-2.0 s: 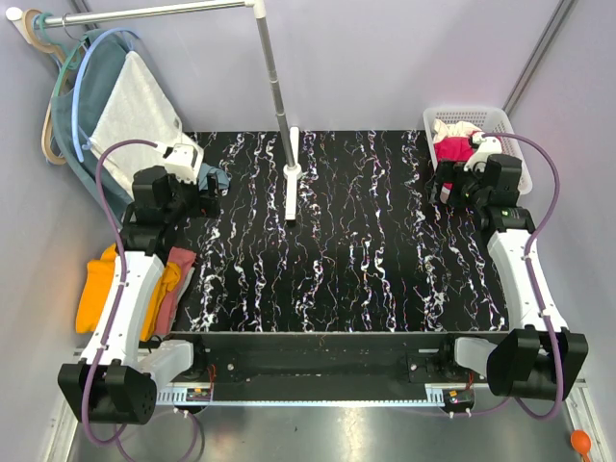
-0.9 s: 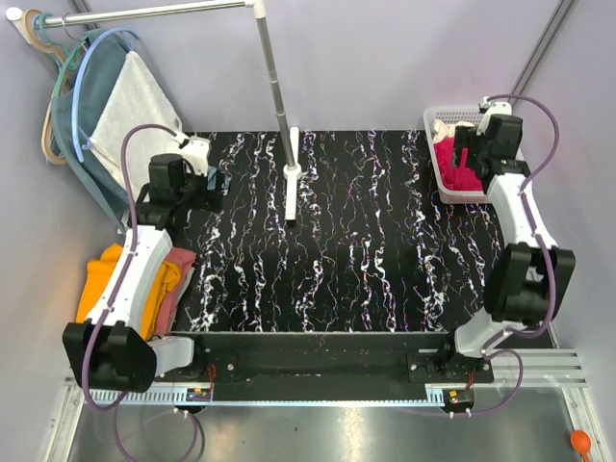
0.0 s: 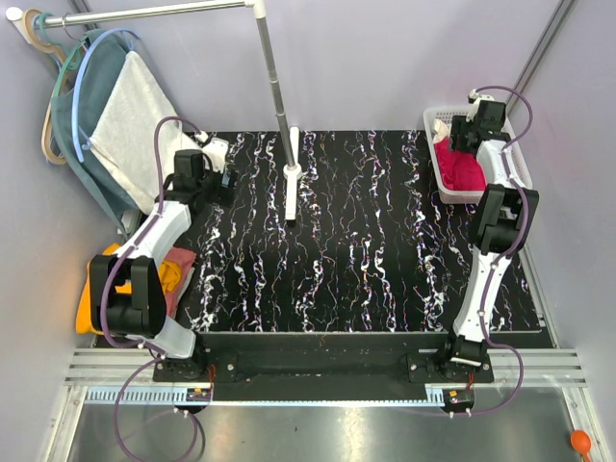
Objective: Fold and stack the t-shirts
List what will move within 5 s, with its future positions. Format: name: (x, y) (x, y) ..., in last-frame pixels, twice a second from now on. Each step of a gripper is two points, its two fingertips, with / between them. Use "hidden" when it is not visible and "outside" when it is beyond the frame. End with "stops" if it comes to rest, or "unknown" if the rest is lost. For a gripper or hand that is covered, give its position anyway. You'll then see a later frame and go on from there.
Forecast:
red t-shirt: (468, 163) (467, 162) (464, 141) (458, 127) (394, 174) (353, 231) stops
left gripper: (230, 173)/(226, 203) (232, 175)/(227, 206) (224, 170)/(222, 202) (213, 160)/(208, 190) (210, 166)/(203, 196) (228, 178)/(220, 211) (278, 202)/(266, 232) (290, 208)/(278, 238) (300, 220)/(288, 249) (343, 270)/(339, 297) (364, 280)/(360, 307)
right gripper: (452, 148)/(470, 153) (458, 151)/(464, 154) (479, 99)/(483, 105) (483, 55)/(486, 61) (427, 83)/(433, 91) (386, 156)/(401, 171) (389, 211)/(404, 231) (388, 234)/(404, 255) (401, 241)/(408, 250) (409, 240)/(414, 245) (416, 238)/(420, 242)

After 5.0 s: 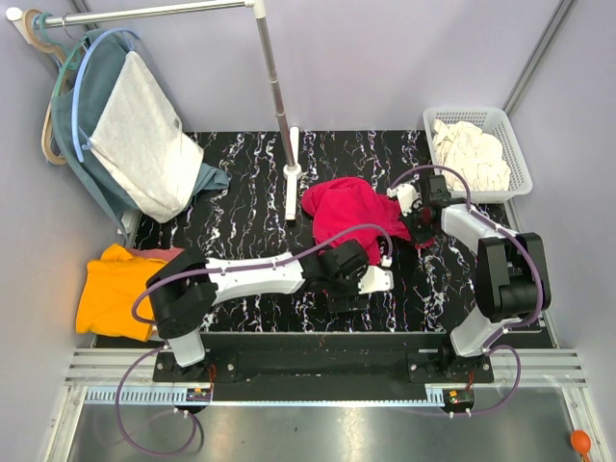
red t-shirt: (356, 229) (357, 229) (358, 229) (358, 229) (357, 227) (364, 198) (365, 187) (350, 192) (335, 197) (351, 243) (353, 254)
left gripper: (362, 281)/(358, 308) (380, 268)/(377, 296) (388, 262)/(386, 290) (387, 267)/(386, 277) (372, 257)/(371, 263) (297, 185)/(295, 191) (261, 149)/(259, 155) (205, 139)/(203, 144) (149, 128)/(147, 134) (243, 175)/(240, 181) (276, 199)/(273, 205)
right gripper: (415, 239)/(420, 243) (421, 236)/(426, 239) (424, 235)/(429, 239) (427, 237)/(432, 240) (426, 231)/(431, 235) (440, 178)/(444, 183) (454, 117)/(458, 122) (475, 127)/(478, 132) (496, 137)/(499, 143) (446, 160)/(450, 165) (401, 191)/(412, 207)

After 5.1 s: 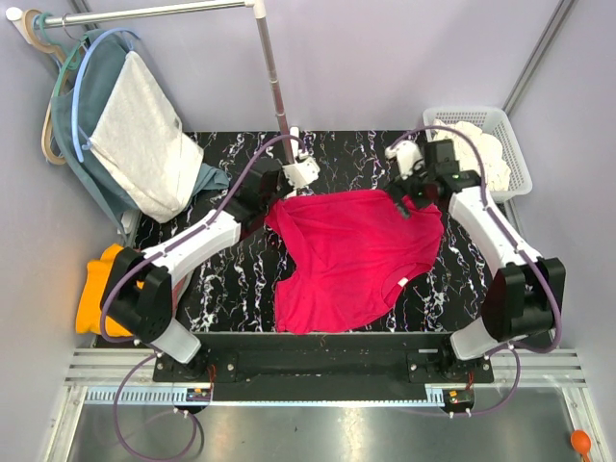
red t-shirt: (352, 254) (353, 253) (353, 253) (353, 253) (353, 253) (355, 253) (359, 245) (357, 223) (325, 166) (334, 153) (342, 180)
left gripper: (278, 202)/(275, 208) (278, 205)/(275, 211) (278, 205)/(275, 211) (278, 208)/(275, 214) (279, 212)/(276, 218) (279, 214)/(276, 220) (273, 211)/(270, 217) (266, 178)/(263, 184) (253, 109)/(250, 115) (241, 124)/(238, 130) (205, 145)/(202, 151)
right gripper: (394, 197)/(406, 216) (346, 239)/(370, 261) (298, 297)/(331, 309) (267, 318)/(297, 326) (265, 326)/(291, 331) (278, 318)/(285, 321) (304, 258)/(309, 262) (372, 188)/(377, 192) (413, 106)/(417, 112) (433, 91)/(436, 97) (489, 102)/(492, 108)

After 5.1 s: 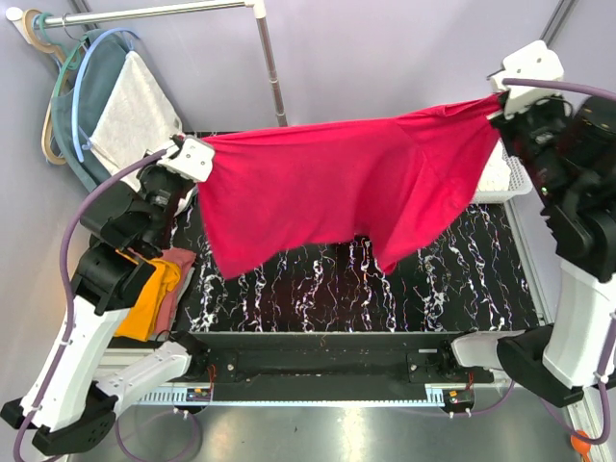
red t-shirt: (342, 184) (326, 154) (337, 154) (363, 179) (345, 218) (338, 231) (339, 243) stops
left gripper: (200, 146)/(197, 152) (214, 80)/(211, 86) (221, 117)/(218, 123) (222, 192)/(219, 198) (243, 261)/(241, 266) (248, 279)/(246, 287) (246, 276)/(245, 293) (253, 217)/(265, 239) (259, 185)/(276, 202) (260, 180)/(279, 192) (259, 180)/(279, 190)
right gripper: (497, 103)/(500, 109) (445, 49)/(448, 55) (439, 79)/(441, 85) (445, 142)/(448, 148) (428, 229)/(432, 235) (423, 263)/(431, 272) (413, 261)/(434, 286) (398, 220)/(417, 245) (381, 185)/(399, 211) (371, 172)/(386, 195) (367, 167)/(382, 189)

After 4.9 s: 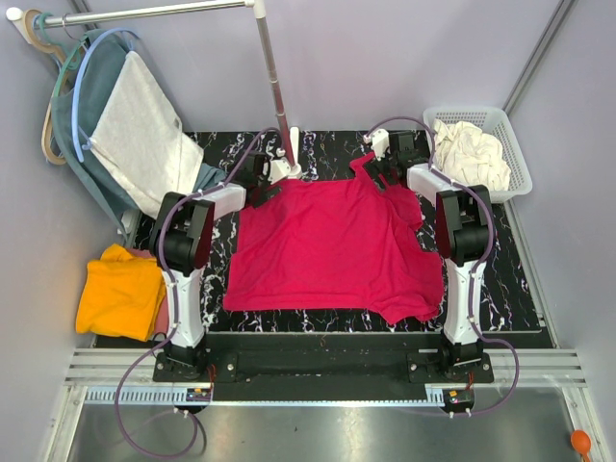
left gripper: (259, 180)/(279, 191) (258, 180)/(278, 190) (256, 176)/(275, 185) (254, 178)/(273, 187) (249, 172)/(268, 184) (249, 197)/(271, 214) (252, 245)/(281, 268) (251, 247)/(282, 275) (240, 241)/(277, 279) (233, 248)/(271, 286) (227, 248)/(266, 288)
right gripper: (368, 167)/(382, 190) (367, 166)/(381, 188) (367, 163)/(382, 184) (368, 164)/(383, 186) (375, 158)/(391, 181) (382, 190)/(401, 214) (384, 254)/(409, 278) (377, 279)/(404, 302) (366, 292)/(396, 312) (358, 292)/(389, 311) (353, 283)/(385, 301)

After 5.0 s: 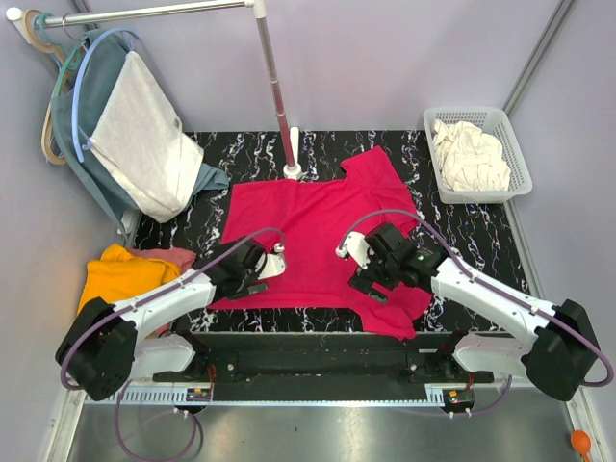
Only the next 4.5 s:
left gripper: (227, 247)/(266, 288) (232, 237)/(273, 276) (235, 232)/(278, 269) (235, 232)/(278, 269) (235, 233)/(277, 269) (235, 234)/(276, 270) (232, 232)/(274, 266) (229, 251)/(260, 288) (227, 262)/(258, 295) (226, 273)/(256, 302)
right gripper: (353, 282)/(385, 300) (369, 223)/(395, 244) (376, 201)/(399, 222) (378, 201)/(402, 221) (381, 199)/(405, 218) (385, 195)/(409, 214) (388, 197)/(413, 218) (381, 253)/(410, 274) (370, 280)/(400, 296) (359, 308)/(390, 318)

